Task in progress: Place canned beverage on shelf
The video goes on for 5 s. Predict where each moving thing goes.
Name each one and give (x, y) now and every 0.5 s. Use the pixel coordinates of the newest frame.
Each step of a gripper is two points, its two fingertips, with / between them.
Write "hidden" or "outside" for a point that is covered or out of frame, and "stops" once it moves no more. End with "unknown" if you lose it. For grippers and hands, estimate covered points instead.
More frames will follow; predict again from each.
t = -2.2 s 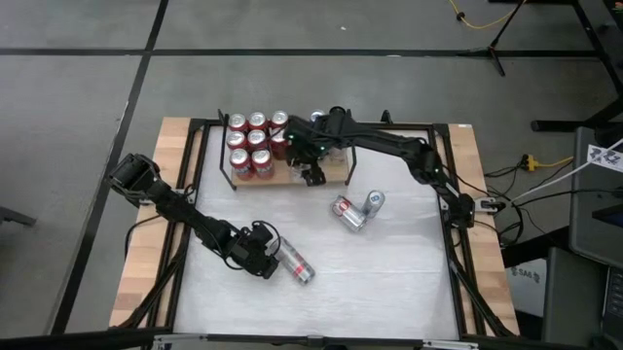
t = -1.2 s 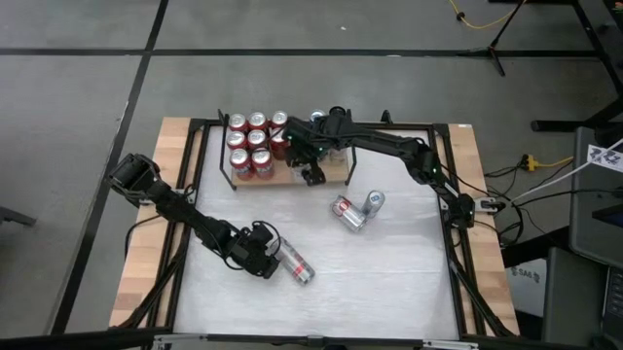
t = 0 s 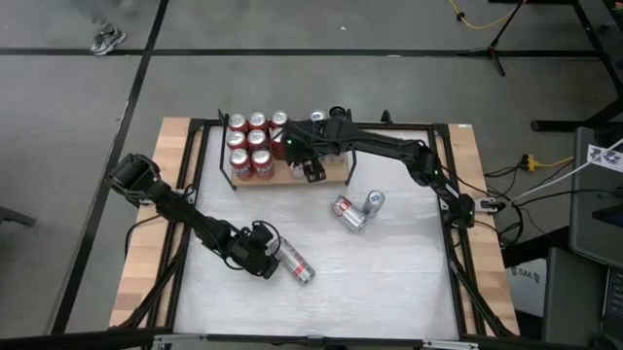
robot's right gripper: (305, 165)/(300, 144) (313, 177)/(305, 156) (322, 178)/(316, 154) (339, 190)/(335, 166) (338, 214)/(336, 189) (318, 250)/(324, 226) (300, 266)/(309, 243) (296, 272)/(307, 251) (297, 273)/(307, 253) (297, 272)/(308, 252) (302, 274)/(311, 256)

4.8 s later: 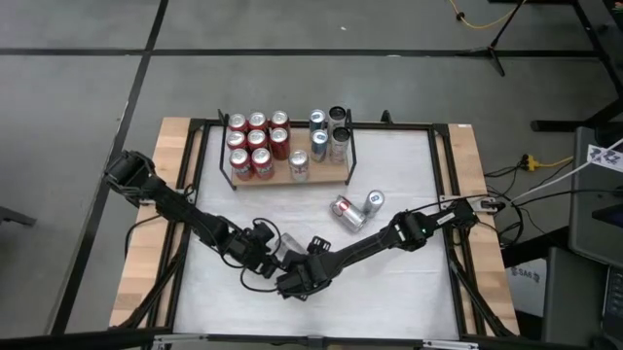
clear can with black lid: (295, 254) (296, 257) (307, 254) (296, 262) (290, 244) (289, 230) (291, 231) (292, 231) (292, 231) (292, 231) (291, 226)
robot's left gripper: (272, 251)/(283, 263) (269, 249)/(279, 263) (266, 244)/(269, 262) (263, 229)/(263, 252) (262, 222)/(263, 247) (260, 207)/(266, 233) (264, 220)/(266, 246) (271, 221)/(272, 246) (273, 222)/(273, 241) (273, 221)/(273, 240) (273, 216)/(274, 236)
robot's right gripper: (301, 275)/(311, 255) (304, 272)/(310, 257) (317, 267)/(321, 250) (309, 285)/(304, 268) (310, 257)/(302, 248) (308, 240)/(301, 234) (309, 240)/(303, 235) (311, 241)/(304, 237) (311, 241)/(304, 237) (311, 243)/(303, 236) (325, 233)/(315, 216)

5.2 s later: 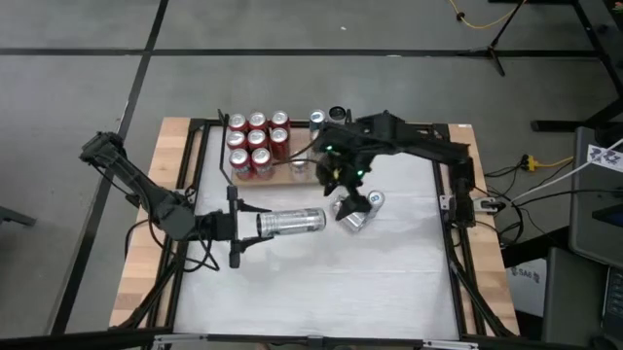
clear can with black lid: (291, 223) (284, 216) (277, 209) (276, 205) (285, 211) (291, 219) (294, 224) stops
robot's left gripper: (272, 212)/(273, 233) (268, 192)/(270, 211) (270, 196)/(275, 210) (263, 196)/(269, 210) (283, 200)/(288, 215) (290, 204)/(294, 218) (291, 210)/(295, 226) (291, 210)/(296, 226) (291, 210)/(296, 229) (290, 211)/(296, 231) (298, 204)/(303, 226)
robot's right gripper: (336, 222)/(326, 199) (359, 210)/(343, 186) (371, 213)/(356, 189) (364, 220)/(354, 197) (356, 221)/(348, 198) stops

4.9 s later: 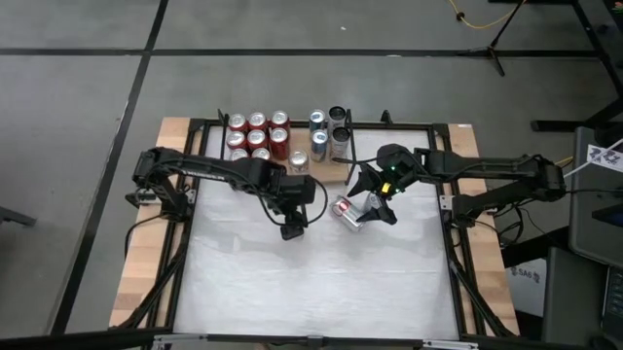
robot's left gripper: (295, 208)/(300, 228) (305, 190)/(310, 212) (301, 180)/(303, 192) (300, 183)/(301, 188) (300, 174)/(301, 178) (301, 164)/(302, 168) (301, 155)/(302, 158) (302, 148)/(303, 152) (301, 141)/(302, 145) (299, 134)/(301, 138) (304, 134)/(305, 137)

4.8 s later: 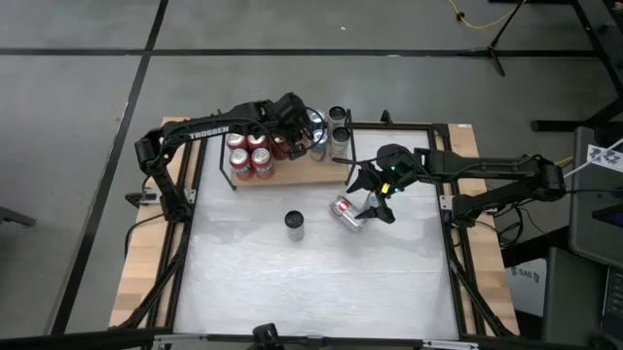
robot's left gripper: (301, 130)/(302, 133) (305, 136)/(306, 140) (301, 138)/(302, 142) (298, 132)/(299, 136) (299, 130)/(300, 134) (304, 144)/(305, 148) (288, 187)/(289, 191) (274, 216)/(275, 220) (283, 225)/(285, 229) (292, 221)/(293, 225) (294, 217)/(295, 221)

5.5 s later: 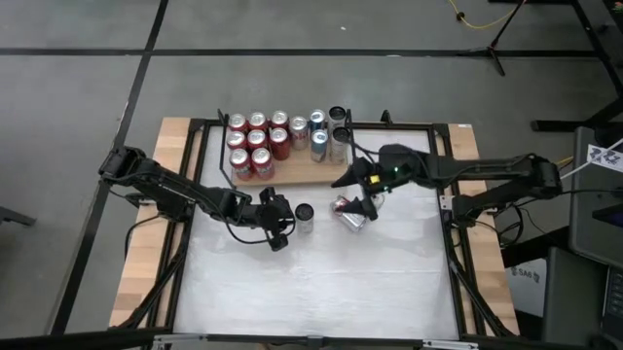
clear can with black lid: (305, 219) (305, 219) (305, 219) (305, 219) (305, 219) (305, 217) (306, 216) (314, 200) (322, 175) (324, 167) (323, 167)
robot's left gripper: (295, 218)/(296, 222) (294, 218)/(295, 222) (294, 218)/(295, 222) (294, 218)/(295, 222) (294, 218)/(295, 222) (294, 218)/(295, 222) (294, 218)/(295, 222) (294, 218)/(295, 221) (296, 201)/(298, 205) (304, 182)/(306, 185) (312, 175)/(314, 178)
robot's right gripper: (335, 210)/(332, 189) (314, 220)/(317, 194) (304, 225)/(308, 200) (300, 225)/(304, 200) (298, 220)/(306, 197) (297, 218)/(306, 198) (299, 215)/(305, 202) (309, 202)/(314, 187) (319, 175)/(322, 161) (321, 167)/(323, 153) (321, 168)/(323, 153)

